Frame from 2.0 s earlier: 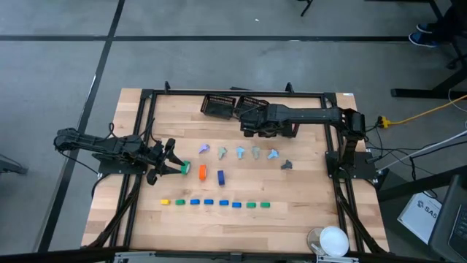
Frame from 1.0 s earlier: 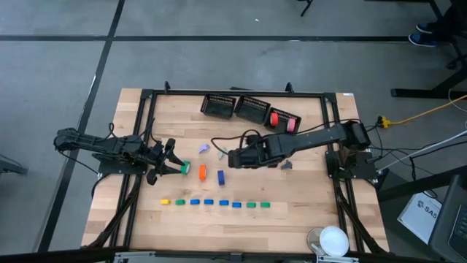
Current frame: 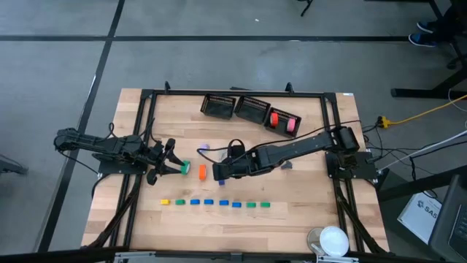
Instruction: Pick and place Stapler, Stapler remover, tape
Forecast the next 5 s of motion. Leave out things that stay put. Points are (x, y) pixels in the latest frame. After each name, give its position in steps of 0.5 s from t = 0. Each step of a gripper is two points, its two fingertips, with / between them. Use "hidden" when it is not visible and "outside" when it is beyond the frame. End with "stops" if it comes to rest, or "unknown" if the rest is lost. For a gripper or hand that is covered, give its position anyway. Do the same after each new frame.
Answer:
robot's right gripper: (220, 171)/(229, 170) (215, 177)/(228, 175) (214, 178)/(227, 176) (219, 177)/(229, 176) (222, 177)/(226, 176) (231, 169)/(235, 169) (239, 154)/(244, 154) (243, 140)/(248, 140) (255, 123)/(260, 123) (276, 116)/(281, 118) (281, 114)/(286, 116)

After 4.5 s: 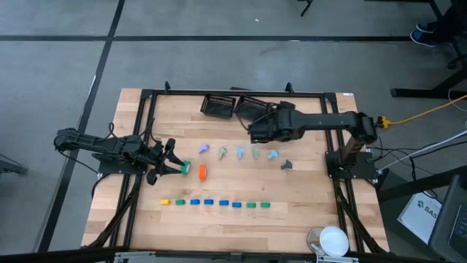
robot's right gripper: (276, 116)/(281, 118) (281, 114)/(286, 116) (280, 117)/(285, 118) (278, 121)/(282, 122) (277, 120)/(286, 122) (274, 117)/(288, 120) (284, 121)/(288, 122) (286, 125)/(286, 125) stops

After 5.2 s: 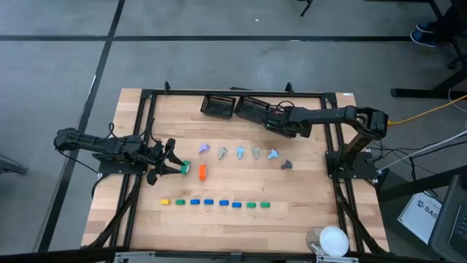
robot's right gripper: (287, 127)/(288, 127) (291, 127)/(291, 127) (288, 125)/(289, 126) (288, 120)/(288, 121) (290, 120)/(291, 120) (284, 116)/(285, 117) (273, 123)/(274, 123) (260, 141)/(261, 141) (253, 154)/(254, 154) (251, 153)/(252, 153) (247, 163)/(247, 163)

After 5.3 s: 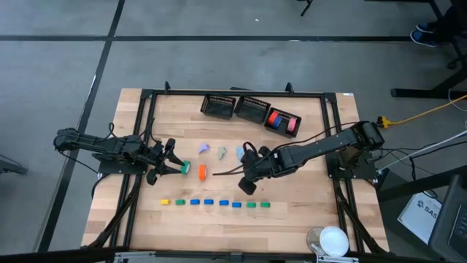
robot's right gripper: (244, 172)/(245, 171) (253, 183)/(253, 182) (259, 203)/(261, 196) (262, 213)/(264, 203) (264, 213)/(264, 202) (264, 209)/(264, 201) (265, 206)/(266, 199) (265, 205)/(266, 197) (266, 204)/(266, 201) (265, 194)/(266, 190) (257, 163)/(259, 160)

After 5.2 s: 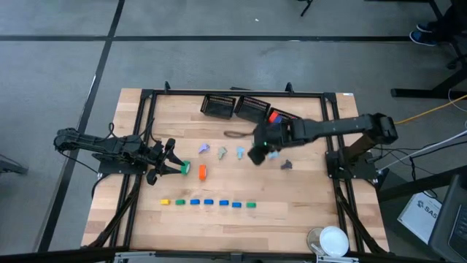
robot's right gripper: (256, 146)/(258, 144) (264, 115)/(267, 114) (260, 111)/(263, 110) (258, 116)/(261, 114) (258, 116)/(262, 114) (256, 117)/(260, 116) (252, 113)/(255, 110) (242, 133)/(244, 129) (240, 164)/(241, 159) (242, 178)/(242, 172) (242, 178)/(242, 172)

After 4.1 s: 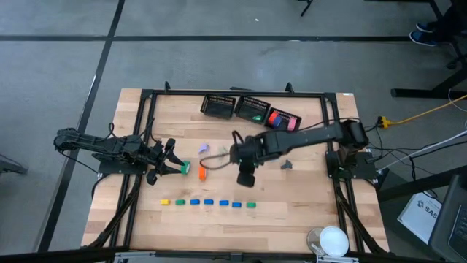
robot's right gripper: (241, 169)/(242, 164) (242, 178)/(242, 172) (243, 178)/(242, 172) (242, 185)/(242, 179) (247, 205)/(246, 192) (252, 206)/(251, 194) (251, 207)/(251, 196) (253, 212)/(252, 202) (253, 209)/(253, 200) (253, 207)/(253, 203) (245, 203)/(246, 199)

